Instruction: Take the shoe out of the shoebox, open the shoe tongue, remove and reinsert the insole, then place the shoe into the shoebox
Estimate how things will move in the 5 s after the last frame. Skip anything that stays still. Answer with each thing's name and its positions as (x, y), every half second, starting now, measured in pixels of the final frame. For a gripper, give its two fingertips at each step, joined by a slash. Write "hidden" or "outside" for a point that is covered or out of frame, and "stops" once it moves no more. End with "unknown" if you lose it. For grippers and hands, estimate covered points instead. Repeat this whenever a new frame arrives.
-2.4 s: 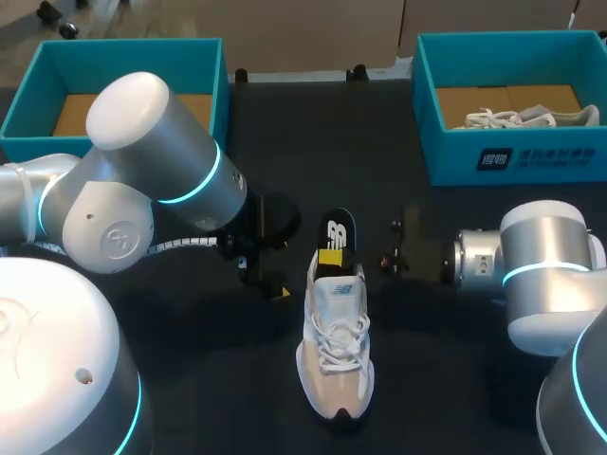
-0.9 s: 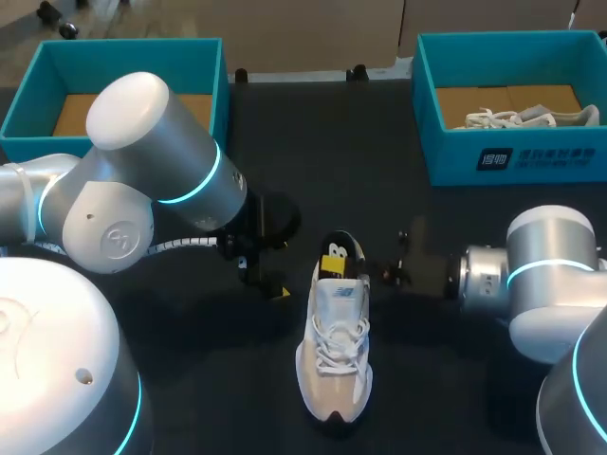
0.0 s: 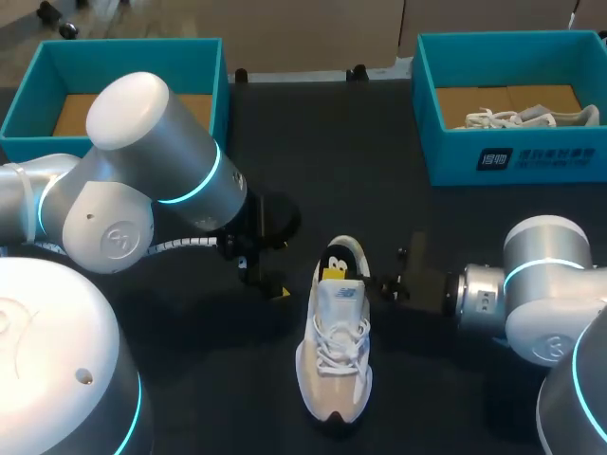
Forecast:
robot's left gripper: (281, 250)/(284, 294) (281, 250)/(284, 294) (281, 250)/(284, 294) (281, 250)/(284, 294) (279, 246)/(281, 291) (274, 238)/(277, 283) (272, 233)/(276, 278) (275, 224)/(278, 269) (268, 212)/(267, 256) (226, 183)/(217, 228) (202, 144)/(182, 187)
robot's right gripper: (323, 276)/(324, 276) (326, 262)/(331, 261) (330, 271)/(330, 271) (325, 268)/(331, 267) (330, 258)/(336, 256) (348, 239)/(353, 240) (373, 225)/(374, 228) (389, 208)/(393, 217) (394, 197)/(404, 209) (395, 192)/(398, 194) (383, 192)/(383, 192)

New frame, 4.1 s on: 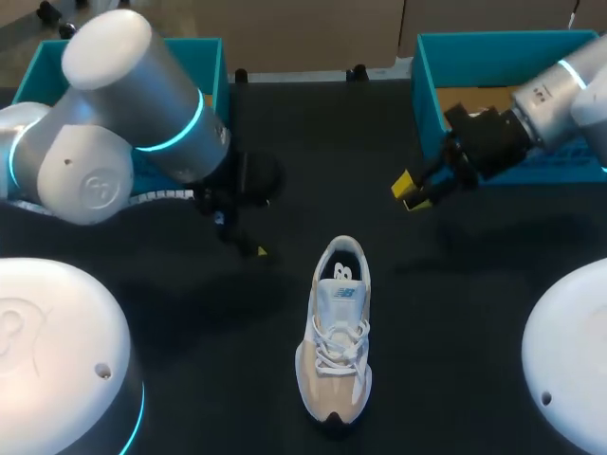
robot's left gripper: (262, 207)/(260, 252) (219, 174)/(207, 219) (203, 144)/(182, 187) (192, 128)/(161, 168) (179, 109)/(140, 142) (176, 110)/(135, 141) (168, 102)/(129, 134) stops
robot's right gripper: (394, 195)/(405, 206) (394, 192)/(394, 193) (383, 192)/(383, 192) (370, 201)/(370, 201) (342, 225)/(342, 225) (339, 232)/(339, 232) (351, 254)/(351, 254) (341, 259)/(341, 259) (345, 273)/(345, 273) (342, 279)/(342, 279) (351, 288)/(351, 288)

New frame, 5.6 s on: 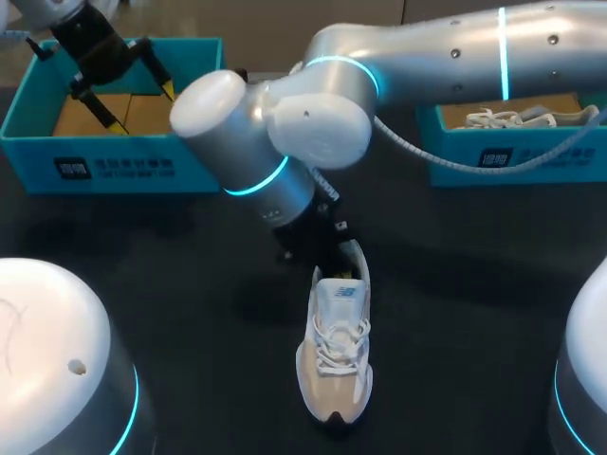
robot's right gripper: (348, 283)/(348, 283) (348, 293)/(348, 293) (342, 285)/(342, 285) (341, 285)/(350, 283) (320, 294)/(364, 289) (306, 307)/(359, 304) (303, 318)/(360, 315) (330, 315)/(350, 314) (337, 298)/(349, 298) (339, 292)/(350, 292) (337, 280)/(354, 276)

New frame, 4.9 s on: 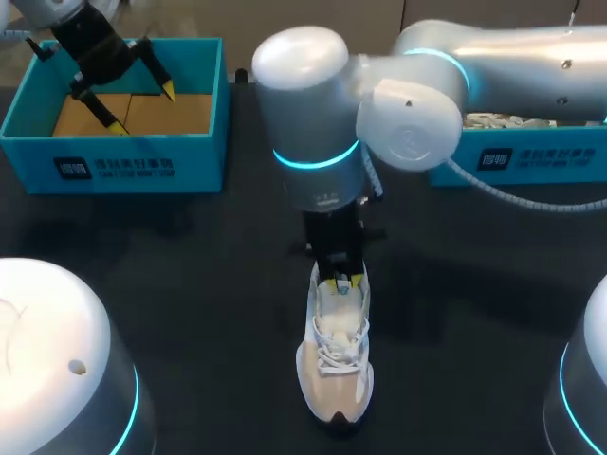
white and beige sneaker: (335, 331) (335, 331) (335, 331) (335, 331) (335, 331) (335, 331) (340, 328) (353, 320) (369, 301) (398, 235) (427, 170)
black insole with white logo: hidden hidden hidden (336, 336) (336, 336) (336, 336) (341, 333) (353, 325) (369, 306) (398, 241) (427, 176)
robot's right gripper: (338, 288)/(351, 285) (341, 258)/(381, 233) (347, 257)/(372, 214) (356, 258)/(357, 211) (352, 260)/(353, 216) (339, 271)/(342, 228) (339, 275)/(345, 236) (346, 262)/(347, 253) (358, 228)/(358, 222) (401, 138)/(402, 131) (414, 111)/(415, 105)

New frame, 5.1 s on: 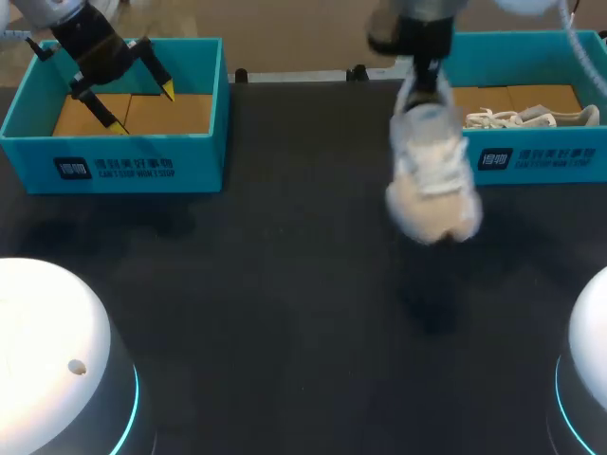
white and beige sneaker: (432, 156) (474, 80) (505, 45) (551, 20) (561, 9) (575, 8) (562, 27) (538, 25) (527, 17) (522, 11) (524, 24)
black insole with white logo: (432, 163) (474, 86) hidden hidden hidden hidden hidden hidden hidden hidden hidden
robot's right gripper: (431, 90)/(432, 83) (469, 10)/(469, 4) outside outside outside outside outside outside (598, 9)/(605, 7) (598, 6)/(605, 4) (598, 29)/(605, 28)

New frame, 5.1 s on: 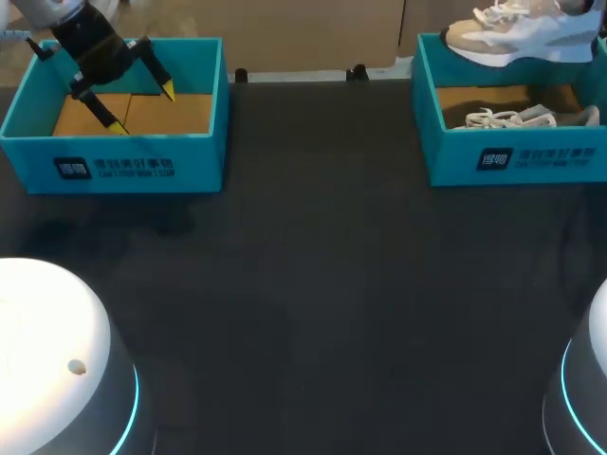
white and beige sneaker: (525, 27) (527, 40) (527, 60) (525, 70) (523, 74) (520, 69) (515, 74) (512, 78) (511, 86) (510, 91) (508, 93)
robot's right gripper: (598, 30)/(605, 29) (601, 44)/outside (600, 62)/outside (597, 65)/(605, 64) (594, 68)/(602, 67) (590, 61)/(597, 60) (584, 67)/(591, 66) (577, 72)/(584, 71) (579, 81)/(586, 80) (575, 90)/(582, 89) (571, 94)/(577, 93)

